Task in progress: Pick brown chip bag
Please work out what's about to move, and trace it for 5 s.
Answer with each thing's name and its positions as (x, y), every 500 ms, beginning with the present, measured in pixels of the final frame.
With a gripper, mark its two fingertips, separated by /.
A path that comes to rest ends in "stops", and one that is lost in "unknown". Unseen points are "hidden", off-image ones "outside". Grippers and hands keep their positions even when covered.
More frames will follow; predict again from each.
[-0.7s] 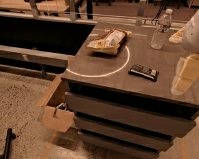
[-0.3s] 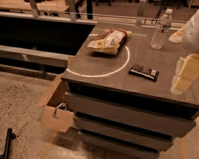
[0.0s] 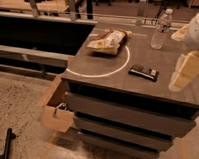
robot gripper: (174, 88)/(172, 37) (164, 79)/(174, 36) (151, 72)/(170, 37) (144, 67)/(168, 35) (134, 65)/(160, 37) (124, 65)/(148, 40) (116, 62)/(138, 38) (109, 58)/(131, 36) (104, 56)/(124, 36) (104, 51)/(116, 39) (108, 46)/(114, 40)

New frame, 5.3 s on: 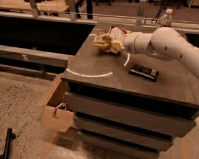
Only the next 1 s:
brown chip bag: (111, 39) (113, 36) (115, 32)
robot gripper: (111, 43)/(114, 39) (113, 36)/(116, 32) (115, 29)/(118, 26)

